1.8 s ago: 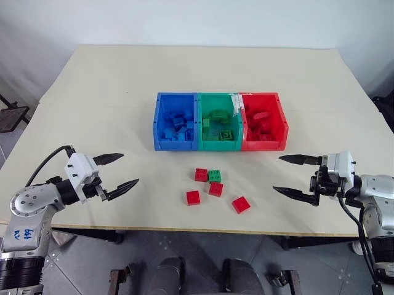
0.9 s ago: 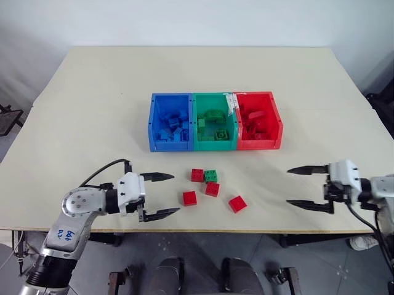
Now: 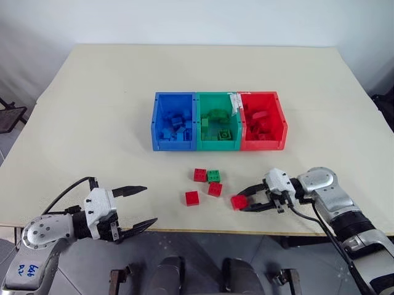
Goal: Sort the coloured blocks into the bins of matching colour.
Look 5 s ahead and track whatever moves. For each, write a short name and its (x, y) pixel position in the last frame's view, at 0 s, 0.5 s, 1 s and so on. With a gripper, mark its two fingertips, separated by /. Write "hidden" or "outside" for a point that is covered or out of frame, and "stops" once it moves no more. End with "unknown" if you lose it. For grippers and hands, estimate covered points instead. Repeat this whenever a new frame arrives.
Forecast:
red block: (239, 202) (254, 129) (255, 122) (248, 124) (251, 125) (248, 124) stops
red block: (215, 189) (212, 190) (213, 190) (210, 189) (212, 190) (210, 189) (232, 156) (249, 119) (253, 123) (252, 126) (252, 126)
green block: (214, 176) (210, 176) (211, 177) (208, 177) (208, 177) (202, 177) stops
red block: (200, 175) (196, 176) (198, 176) (195, 176) (195, 176) (190, 175) stops
left gripper: (147, 187)/(158, 218) (151, 153)/(169, 179) (141, 158)/(157, 183) (146, 163)/(159, 190) (141, 177)/(154, 205) (138, 179)/(151, 207) (151, 170)/(164, 197) (164, 156)/(179, 182) (152, 157)/(166, 181) (137, 163)/(152, 188) (131, 171)/(147, 195)
right gripper: (237, 195)/(240, 210) (260, 119)/(249, 131) (287, 133)/(275, 155) (267, 158)/(264, 185) (223, 176)/(222, 202) (208, 180)/(206, 198) (234, 152)/(226, 163) (256, 112)/(244, 122) (276, 128)/(265, 149) (254, 153)/(250, 179) (217, 164)/(217, 188)

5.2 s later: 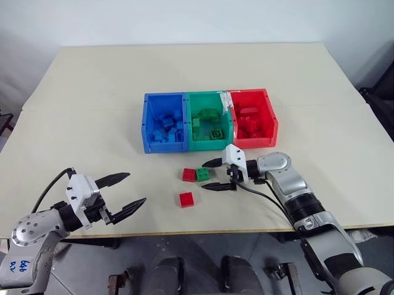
red block: (252, 126) (251, 125) (250, 126) (251, 126) (247, 125) (253, 126) (253, 126) (257, 126) (259, 127) (260, 127) (256, 130)
green block: (203, 175) (201, 159) (205, 136) (207, 123) (204, 123) (209, 123) (210, 123) (213, 123) (215, 124) hidden hidden
red block: (187, 200) (185, 200) (185, 200) (185, 200) (183, 200) (187, 200) (188, 200) (195, 188) (219, 151) (250, 119) (262, 126)
left gripper: (130, 174)/(147, 198) (132, 168)/(149, 192) (134, 163)/(152, 186) (140, 163)/(156, 188) (147, 173)/(158, 201) (129, 187)/(143, 213) (177, 188)/(189, 214) (192, 180)/(201, 197) (216, 145)/(223, 158) (247, 112)/(254, 127) (229, 113)/(240, 141)
right gripper: (202, 165)/(201, 186) (205, 154)/(200, 166) (220, 126)/(210, 146) (245, 134)/(238, 159) (256, 161)/(256, 190) (228, 167)/(233, 199) (262, 171)/(262, 201) (273, 166)/(268, 195) (291, 156)/(276, 180) (313, 149)/(286, 167) (294, 150)/(271, 169)

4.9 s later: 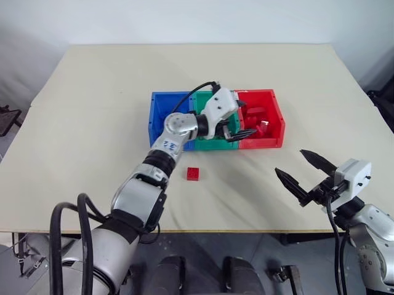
red block: (257, 130) (251, 130) (254, 131) (254, 130) (253, 130) (260, 132) (259, 131) (255, 130) (254, 130) (250, 130) (248, 129)
green block: hidden (210, 123) (213, 123) (213, 123) (213, 123) (219, 122) hidden hidden (212, 123) (209, 122) (208, 122)
red block: (193, 174) (189, 174) (192, 173) (192, 174) (190, 176) (228, 136) (250, 116) (250, 192) (236, 184) (232, 171) (239, 149)
left gripper: (246, 103)/(257, 130) (162, 152)/(171, 181) (159, 158)/(171, 185) (185, 163)/(192, 189) (196, 169)/(198, 185) (229, 129)/(236, 145) (252, 108)/(263, 122) (230, 112)/(243, 137) (190, 148)/(198, 175) (174, 164)/(181, 194) (171, 162)/(180, 191)
right gripper: (300, 150)/(275, 168) (268, 149)/(255, 176) (255, 156)/(249, 186) (257, 169)/(251, 198) (259, 173)/(252, 202) (297, 152)/(278, 174) (299, 152)/(273, 171) (289, 143)/(265, 162) (281, 156)/(266, 180) (263, 158)/(254, 183) (260, 139)/(248, 158)

